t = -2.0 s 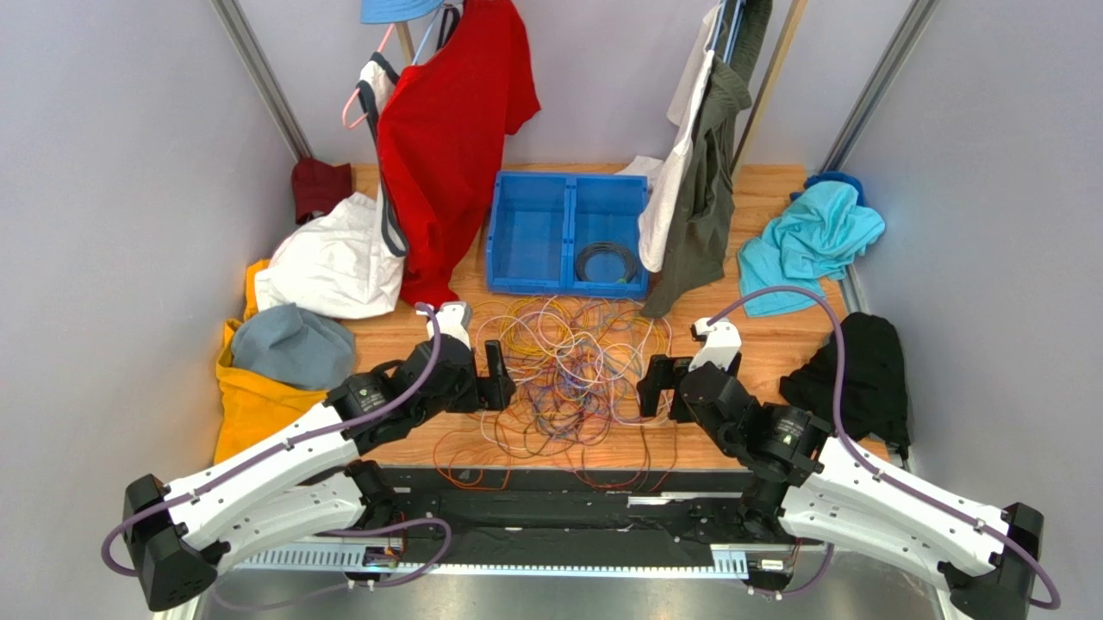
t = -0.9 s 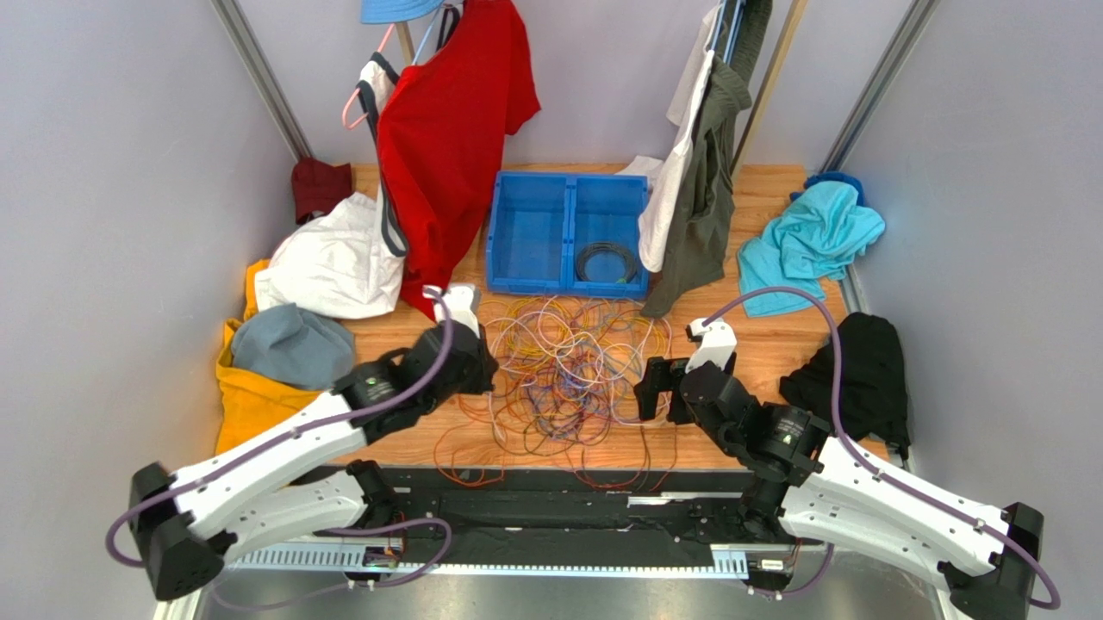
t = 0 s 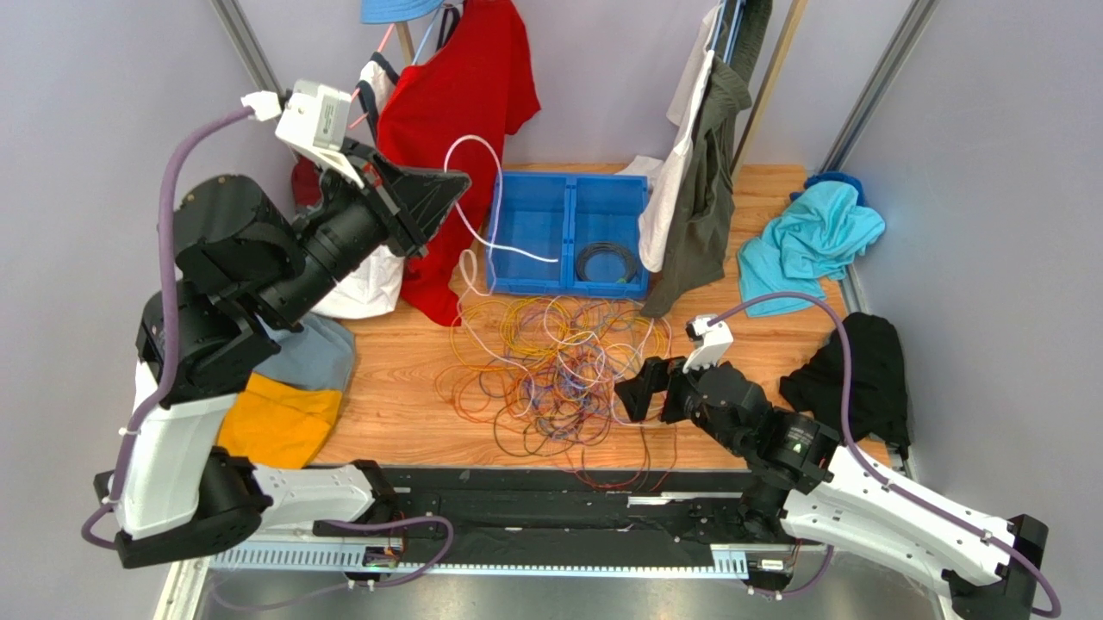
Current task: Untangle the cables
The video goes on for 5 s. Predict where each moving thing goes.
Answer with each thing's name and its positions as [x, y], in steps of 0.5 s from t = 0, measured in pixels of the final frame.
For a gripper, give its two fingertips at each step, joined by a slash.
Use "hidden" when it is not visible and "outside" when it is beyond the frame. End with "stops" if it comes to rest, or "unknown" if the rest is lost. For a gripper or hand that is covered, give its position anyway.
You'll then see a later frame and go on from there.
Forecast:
white cable: [503, 276] [502, 216] [506, 205] [511, 215] [519, 259] [548, 294] [566, 312] [568, 315] [561, 254] [547, 238] [531, 238]
robot's left gripper: [471, 175]/[471, 175] [451, 119]/[451, 119] [482, 118]/[482, 118] [474, 125]/[474, 125] [468, 178]/[468, 178] [514, 260]/[514, 260] [530, 291]/[530, 291] [543, 298]/[543, 298] [542, 213]/[542, 213] [508, 198]/[508, 198] [517, 168]/[517, 168]
robot's right gripper: [616, 387]/[659, 377] [580, 378]/[619, 361] [513, 340]/[553, 322] [484, 315]/[523, 298] [526, 293]/[526, 293] [571, 253]/[571, 253] [557, 242]/[557, 242] [554, 241]/[554, 241] [568, 197]/[569, 197] [541, 185]/[541, 185] [519, 183]/[537, 182]

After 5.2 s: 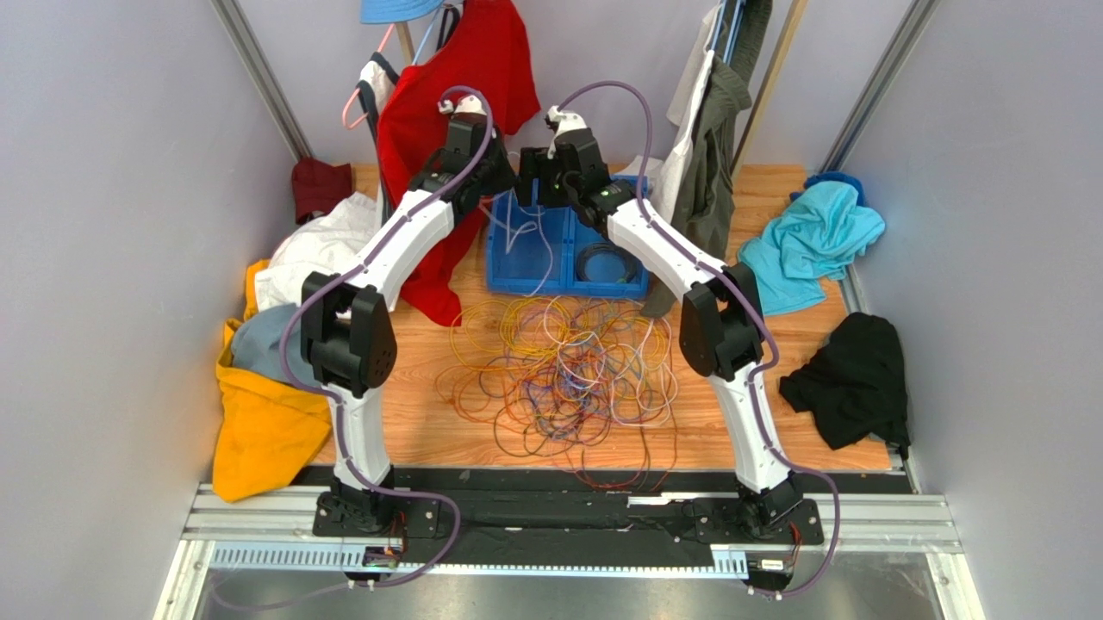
yellow cable: [548, 334] [548, 334] [548, 334] [548, 334] [548, 334] [548, 334] [547, 337] [550, 351] [577, 358] [581, 356] [571, 355]
yellow cable: [551, 339] [551, 339] [551, 339] [551, 339] [551, 339] [551, 339] [549, 344] [545, 363] [565, 368] stops
yellow cable: [569, 341] [569, 341] [569, 341] [569, 341] [569, 341] [569, 341] [567, 345] [560, 363] [569, 368] stops
robot's left gripper: [515, 175]/[515, 175] [529, 186]/[529, 186] [511, 215]/[537, 208] [523, 243]/[557, 242] [486, 351]/[518, 350] [463, 372]/[493, 369] [459, 376]/[488, 372] [461, 360]/[487, 357] [512, 340]/[535, 346] [549, 347]/[570, 355] [577, 340]/[577, 340]
robot's right gripper: [519, 188]/[553, 186] [557, 205]/[595, 205] [545, 225]/[583, 222] [580, 301]/[616, 297] [540, 360]/[571, 348] [526, 352]/[550, 342] [547, 348]/[547, 348] [584, 325]/[584, 325] [617, 351]/[617, 351] stops

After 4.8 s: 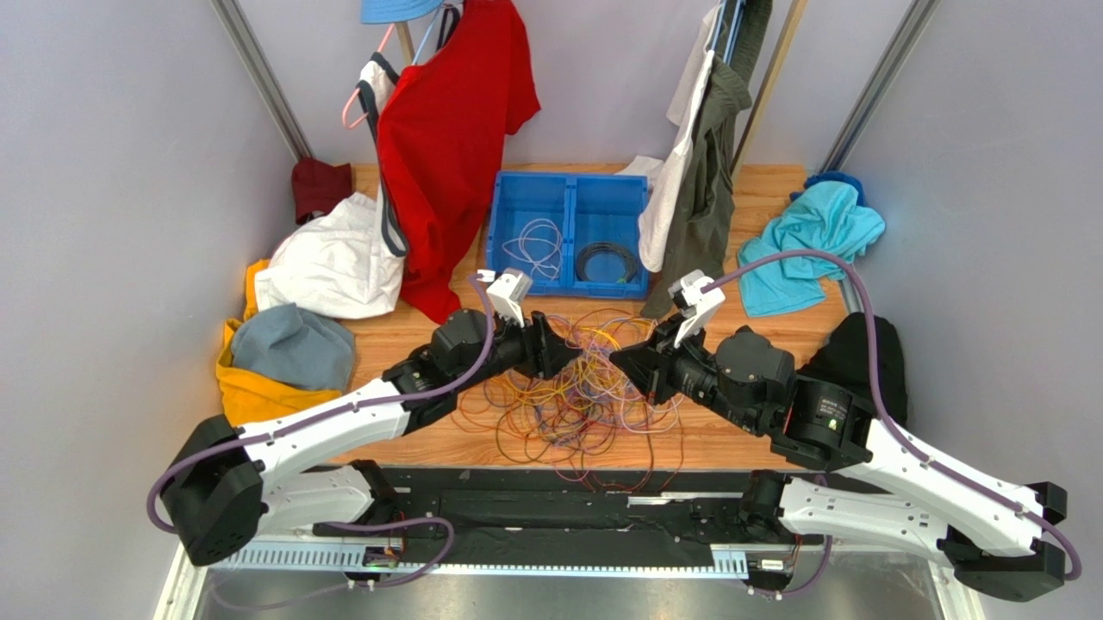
yellow cable: [581, 355] [555, 356] [517, 336] [533, 322] [535, 324] [560, 302] [585, 267] [562, 306] [562, 310] [570, 315] [559, 312]
yellow cable: [569, 369] [553, 370] [535, 365] [541, 364] [542, 367] [545, 368] [545, 360] [545, 370] stops
robot's left gripper: [563, 342]/[581, 349] [548, 333]/[548, 333] [473, 279]/[473, 279] [492, 276]/[492, 276] [493, 289]/[493, 289] [476, 324]/[524, 336] [465, 373]/[511, 374] [483, 356]/[519, 359] [508, 337]/[541, 345] [545, 325]/[575, 335] [546, 322]/[572, 336]
robot's right gripper: [613, 354]/[613, 354] [620, 356]/[631, 349] [617, 368]/[640, 356] [591, 352]/[616, 333] [560, 318]/[571, 311] [591, 266]/[591, 266] [616, 217]/[616, 217] [580, 283]/[580, 283] [590, 281]/[590, 281] [602, 292]/[602, 292] [600, 298]/[600, 298]

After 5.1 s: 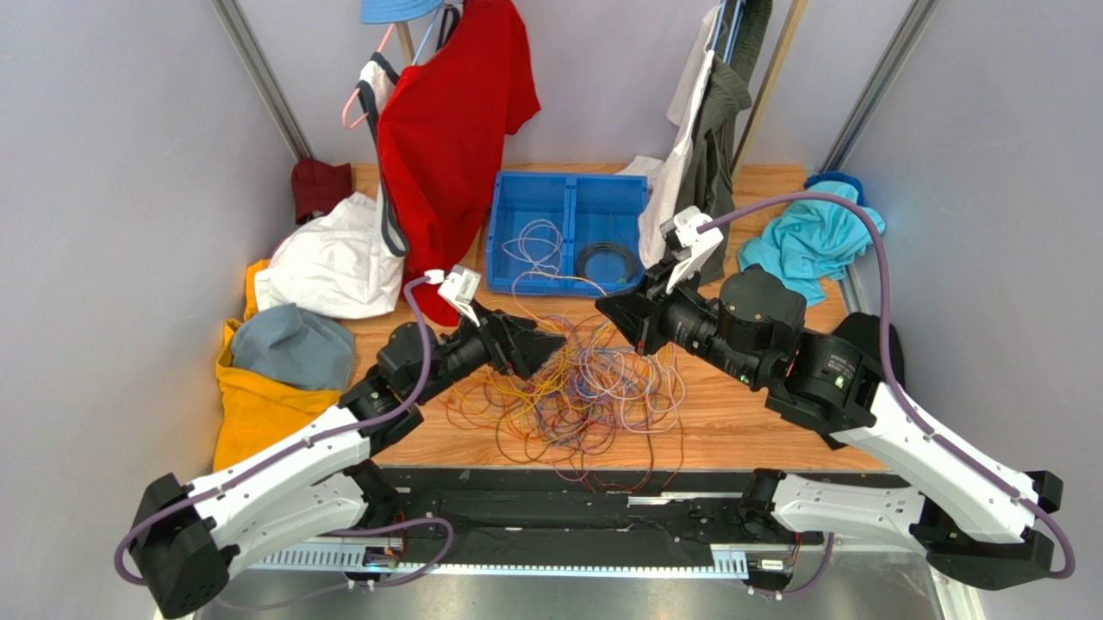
yellow cable: [557, 312] [557, 313] [567, 266] [592, 208] [574, 215] [592, 198] [598, 221] [602, 247] stops
robot's left gripper: [536, 323]/[564, 337] [518, 346]/[547, 358] [537, 365]/[565, 374] [541, 375]/[568, 380] [494, 402]/[525, 397] [474, 420]/[505, 413] [473, 427]/[506, 419] [475, 426]/[508, 419] [472, 403]/[507, 396] [464, 402]/[499, 394] [462, 404]/[497, 397]
robot's right gripper: [600, 298]/[600, 298] [599, 299]/[599, 299] [606, 267]/[606, 267] [666, 175]/[666, 175] [587, 184]/[587, 184] [608, 132]/[608, 132] [621, 166]/[621, 166] [602, 209]/[634, 205] [587, 289]/[614, 283] [545, 366]/[567, 356] [549, 382]/[552, 381]

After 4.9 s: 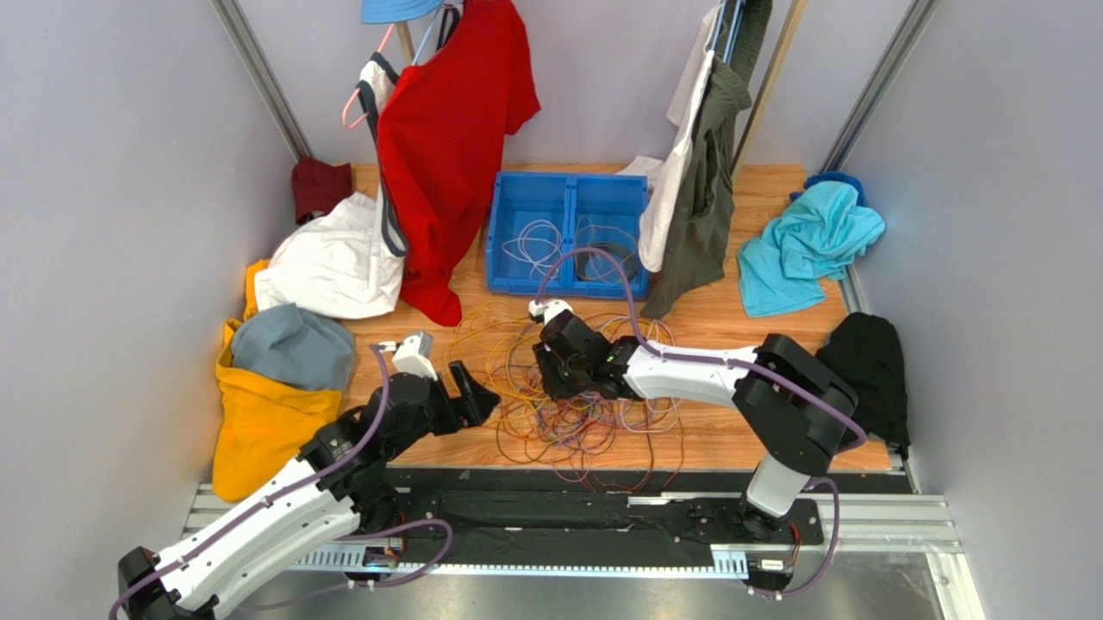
yellow cable: [541, 367] [543, 360] [610, 329] [613, 335] [610, 332] [603, 321] [594, 288] [571, 263] [547, 212] [532, 182] [546, 189]
yellow cable: [555, 370] [555, 370] [587, 363] [591, 384] [591, 392] [583, 395] [573, 394] [565, 394] stops
robot's left gripper: [462, 404]/[497, 397] [460, 400]/[495, 393] [466, 379]/[500, 374] [513, 362]/[541, 372] [554, 373]/[579, 388] [594, 362]/[617, 375] [588, 327]/[588, 327] [573, 251]/[573, 251] [561, 130]/[561, 130] [565, 98]/[565, 98] [593, 138]/[593, 138]
robot's right gripper: [545, 385]/[553, 381] [557, 349]/[557, 349] [649, 275]/[649, 275] [612, 301]/[612, 301] [612, 297]/[612, 297] [600, 304]/[600, 304] [636, 309]/[636, 309] [591, 337]/[621, 319] [612, 375]/[639, 359] [587, 405]/[611, 390] [636, 401]/[659, 394]

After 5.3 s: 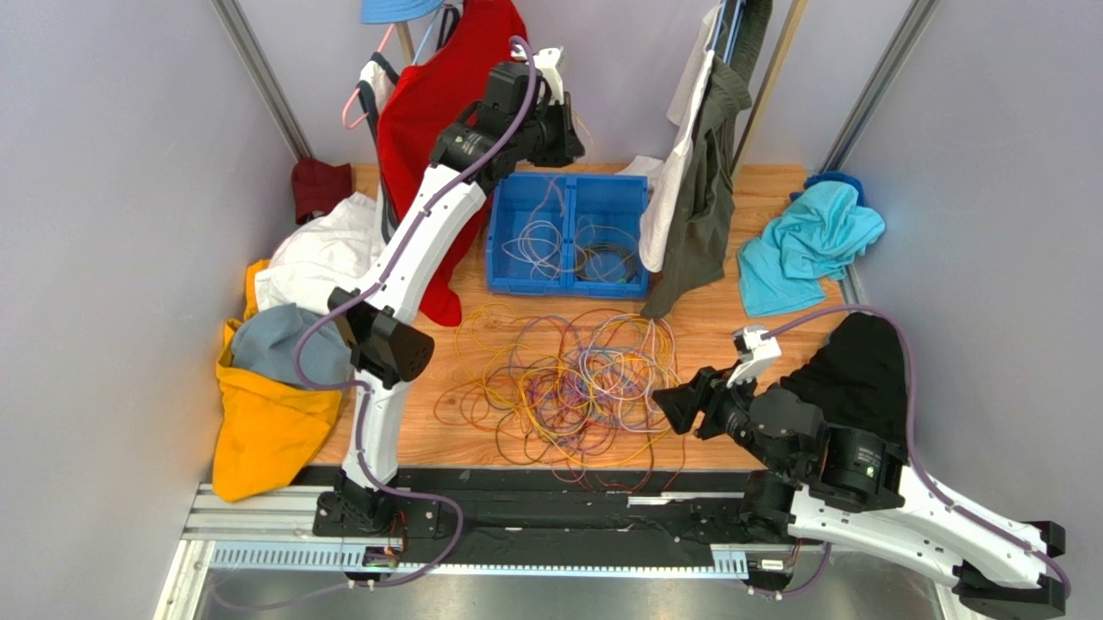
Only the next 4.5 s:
yellow cable: [555, 193] [590, 192] [605, 216] [608, 235] stops
yellow cable: [558, 400] [558, 400] [558, 400] [558, 400] [558, 400] [558, 400] [558, 400] [554, 385] [591, 396] [594, 350]
robot's left gripper: [585, 151]/[585, 151] [608, 128]/[608, 128] [629, 176]/[630, 176] [592, 189]/[627, 186] [529, 249]/[567, 249] [455, 386]/[487, 380] [437, 389]/[469, 381] [436, 391]/[467, 383] [449, 374]/[477, 370] [507, 372]/[531, 380]
robot's right gripper: [655, 393]/[679, 387] [672, 387]/[696, 380] [674, 387]/[700, 380] [674, 387]/[700, 381] [647, 396]/[670, 388] [541, 423]/[559, 410] [530, 442]/[548, 428] [549, 414]/[549, 414] [595, 254]/[595, 254] [560, 267]/[560, 267]

